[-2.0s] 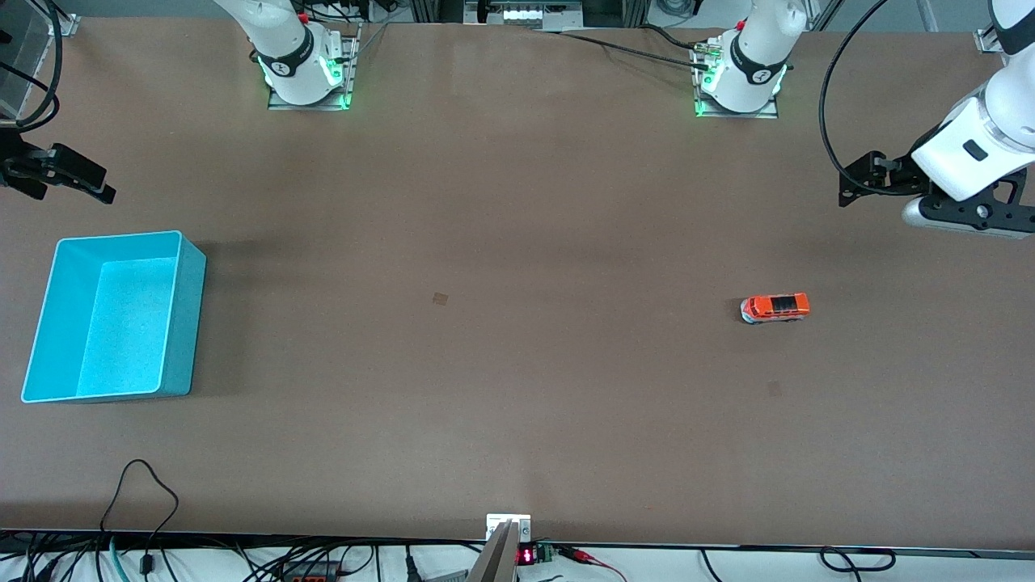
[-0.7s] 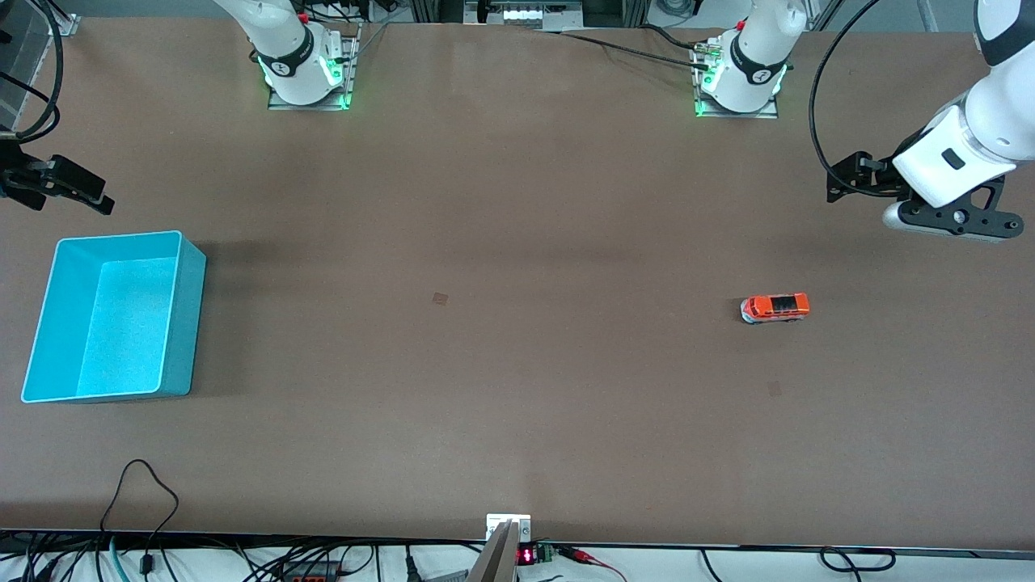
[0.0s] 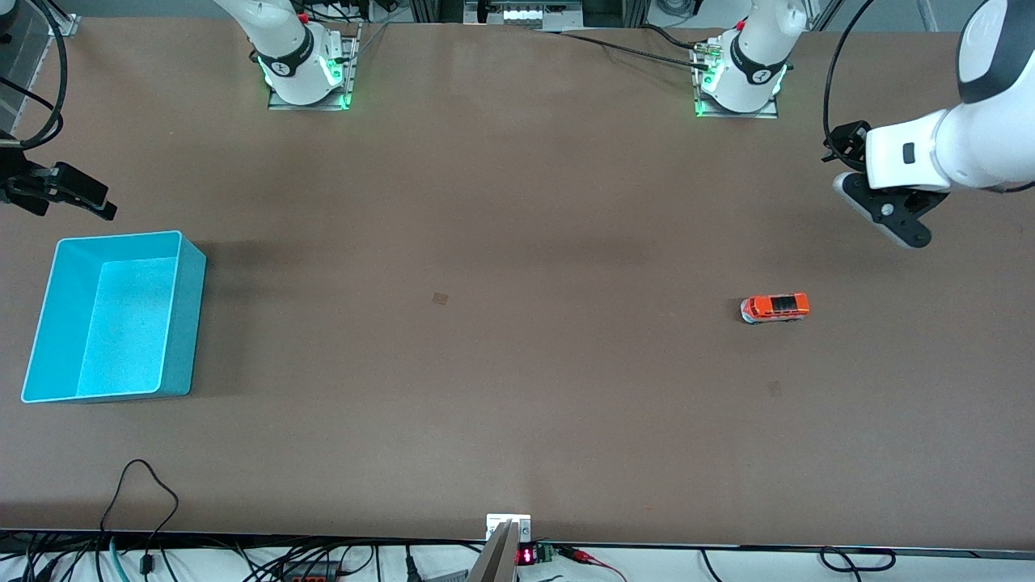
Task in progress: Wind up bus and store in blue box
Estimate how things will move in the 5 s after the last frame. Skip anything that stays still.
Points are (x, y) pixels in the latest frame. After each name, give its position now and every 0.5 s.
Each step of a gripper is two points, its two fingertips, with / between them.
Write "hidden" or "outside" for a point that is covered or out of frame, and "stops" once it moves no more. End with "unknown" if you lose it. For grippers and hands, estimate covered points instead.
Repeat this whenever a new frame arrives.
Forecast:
orange toy bus: (775, 307) (775, 307) (775, 307) (775, 307) (775, 307) (775, 306) (790, 304) (831, 302) (863, 301) stops
robot's left gripper: (830, 157)/(875, 194) (811, 235)/(836, 280) (793, 282)/(805, 325) (780, 284)/(788, 325) (770, 287)/(777, 322) (771, 294)/(774, 316) (780, 294)/(783, 316) (831, 292)/(836, 314) (862, 291)/(868, 312) stops

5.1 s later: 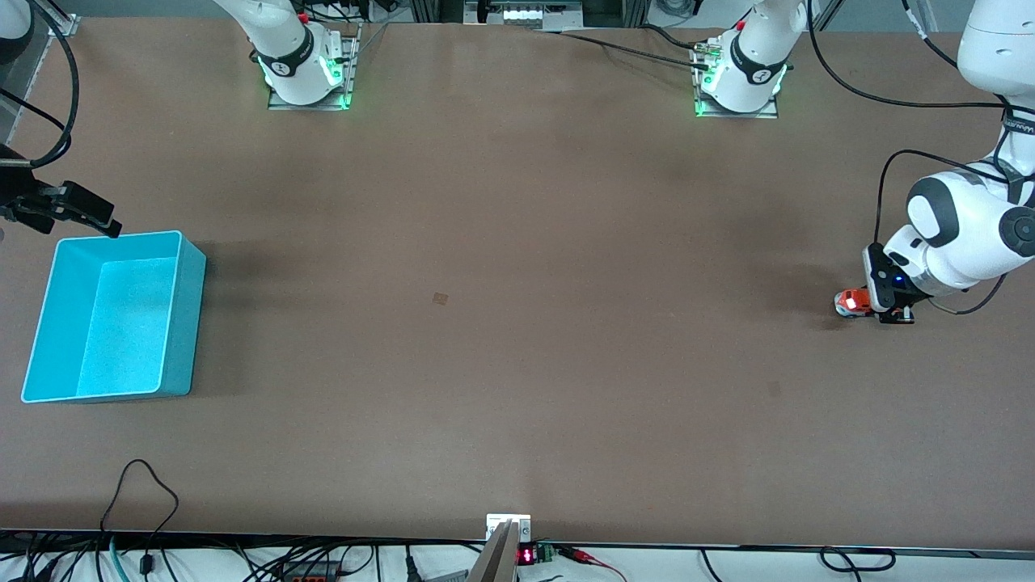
orange toy bus: (868, 301) (868, 301) (859, 302) (839, 303) (766, 305) (632, 311) (461, 318) (290, 324) (233, 327) stops
robot's left gripper: (866, 291)/(870, 313) (866, 291)/(871, 313) (866, 292)/(872, 313) (857, 281)/(866, 320) (875, 256)/(889, 299) (922, 226)/(944, 273) (931, 231)/(966, 279) (911, 223)/(955, 265) (879, 219)/(940, 236) (870, 210)/(932, 216) (854, 209)/(916, 213)
robot's right gripper: (54, 228)/(116, 232) (55, 228)/(116, 233) (56, 229)/(117, 233) (56, 229)/(117, 233) (56, 229)/(118, 233) (56, 229)/(118, 233) (56, 229)/(118, 233) (58, 230)/(120, 235) (63, 233)/(123, 238) (84, 247)/(142, 251) (132, 279)/(187, 280)

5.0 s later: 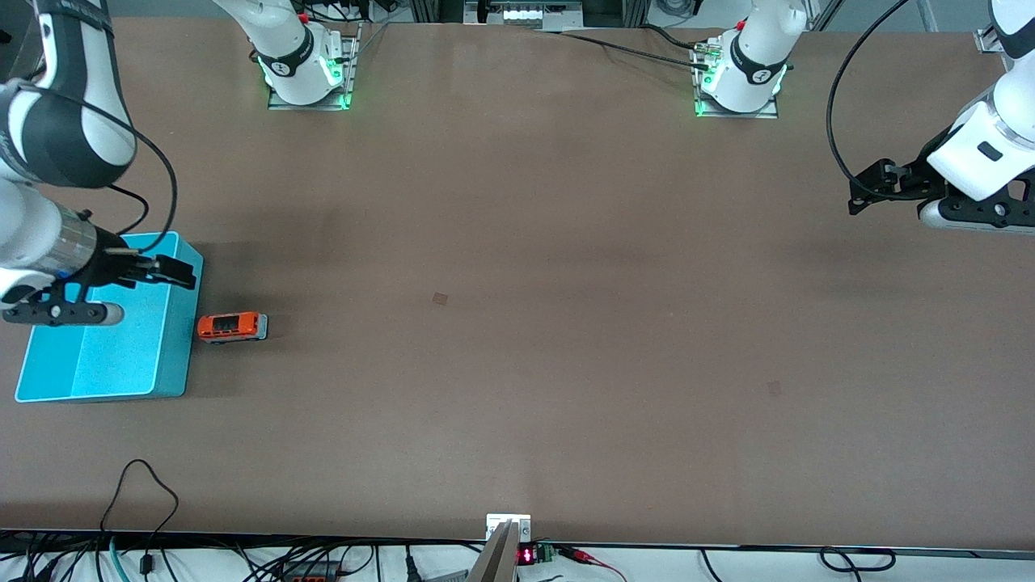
orange toy bus: (233, 327) (233, 327) (233, 327) (233, 327) (233, 327) (233, 327) (233, 327) (233, 327) (236, 330) (220, 335) (189, 341)
robot's right gripper: (136, 284)/(191, 285) (178, 319)/(229, 315) (189, 343)/(230, 314) (205, 343)/(231, 303) (216, 346)/(230, 304) (217, 345)/(226, 303) (225, 344)/(232, 303) (227, 346)/(233, 308) (230, 343)/(233, 319) (232, 358)/(244, 334) (184, 350)/(208, 330)

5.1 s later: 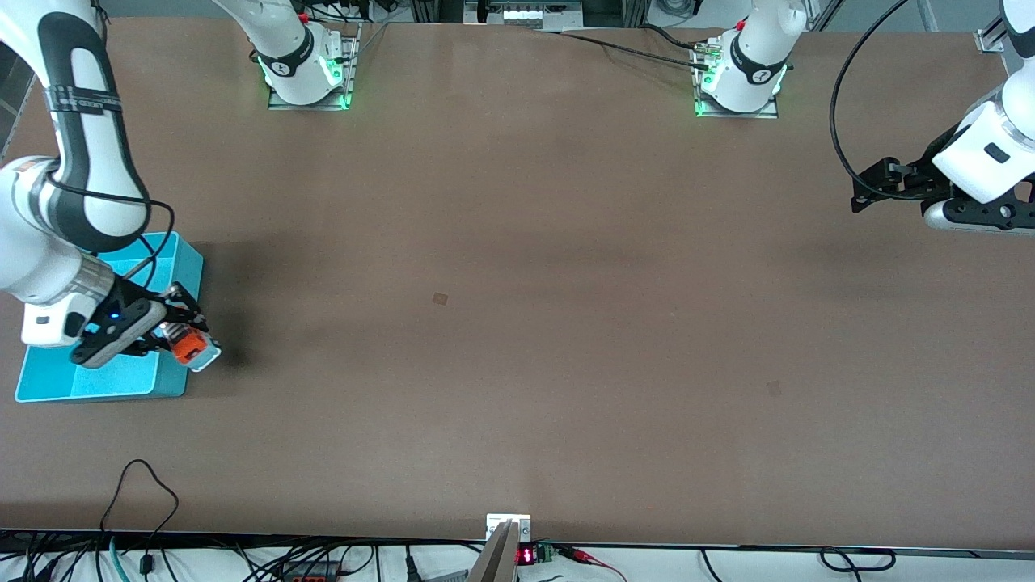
orange toy bus: (186, 341) (129, 330) (128, 324) stops
robot's right gripper: (177, 348)/(201, 329) (113, 327)/(143, 319) (87, 309)/(115, 306) (114, 315)/(140, 313) (116, 316)/(141, 316) (112, 321)/(144, 320) (82, 332)/(129, 329) (91, 324)/(141, 320) (86, 264)/(142, 266) (29, 228)/(88, 233) (43, 214)/(102, 219)

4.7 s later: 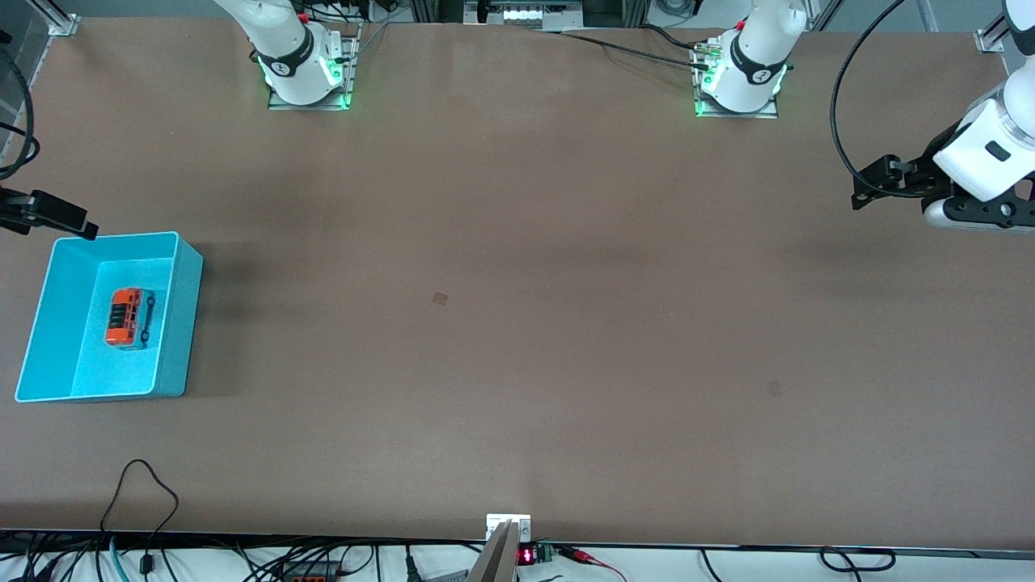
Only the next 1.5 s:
robot's right gripper: (33, 228)/(94, 233) (38, 204)/(98, 209) (46, 200)/(107, 204) (48, 196)/(109, 200)

